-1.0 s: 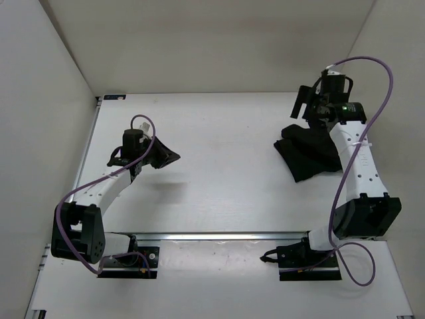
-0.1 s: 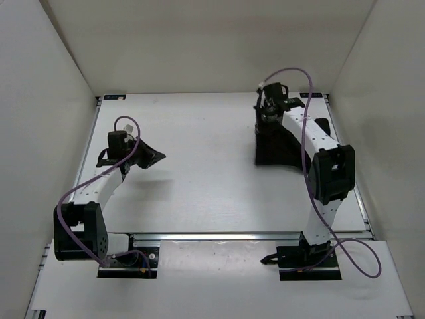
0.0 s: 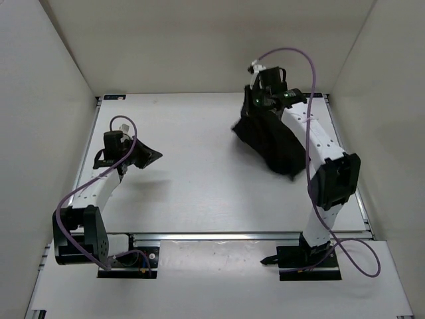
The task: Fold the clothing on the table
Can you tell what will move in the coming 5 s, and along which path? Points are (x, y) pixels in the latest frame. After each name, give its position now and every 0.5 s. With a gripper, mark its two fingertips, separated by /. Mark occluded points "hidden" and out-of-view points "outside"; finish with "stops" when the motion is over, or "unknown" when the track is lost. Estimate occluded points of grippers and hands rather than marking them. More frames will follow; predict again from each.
black pleated skirt: (274, 142) (192, 129) (178, 167) (176, 166) (200, 160) (215, 159) (218, 159) (220, 145) (222, 129) (213, 145) (214, 113)
left gripper: (163, 156)/(163, 154) (154, 147)/(155, 143) (180, 169)/(185, 163) (183, 187)/(185, 183) (175, 169)/(179, 162) (175, 179)/(182, 169) (179, 195)/(186, 186) (176, 169)/(180, 163) (169, 113)/(170, 110) (175, 101)/(175, 98) (173, 133)/(174, 130)
right gripper: (245, 114)/(248, 116) (250, 132)/(253, 134) (237, 187)/(249, 186) (227, 177)/(232, 180) (219, 189)/(224, 192) (245, 171)/(254, 172) (259, 171)/(266, 172) (267, 153)/(269, 155) (275, 108)/(276, 111) (269, 93)/(270, 96) (269, 124)/(270, 126)

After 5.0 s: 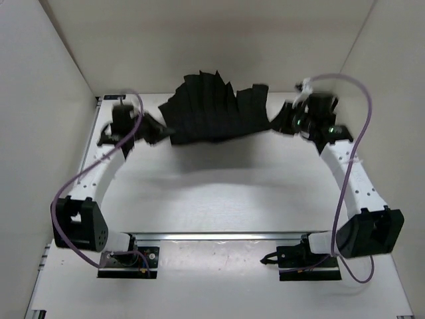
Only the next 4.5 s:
black pleated skirt: (214, 113) (219, 157) (220, 179) (217, 181) (217, 165) (222, 156) (227, 154) (224, 156) (218, 156) (214, 156)
left gripper: (173, 133)/(174, 130) (176, 186)/(182, 179) (177, 212)/(184, 205) (177, 212)/(180, 208) (167, 165)/(175, 159) (171, 169)/(178, 159) (183, 174)/(187, 169) (194, 175)/(196, 172) (181, 171)/(186, 164) (165, 167)/(173, 155)
right gripper: (269, 124)/(270, 126) (271, 173)/(275, 180) (270, 200)/(275, 208) (266, 204)/(269, 209) (263, 155)/(272, 161) (272, 149)/(283, 158) (274, 156)/(278, 160) (244, 146)/(247, 147) (218, 157)/(221, 157) (197, 171)/(203, 171)

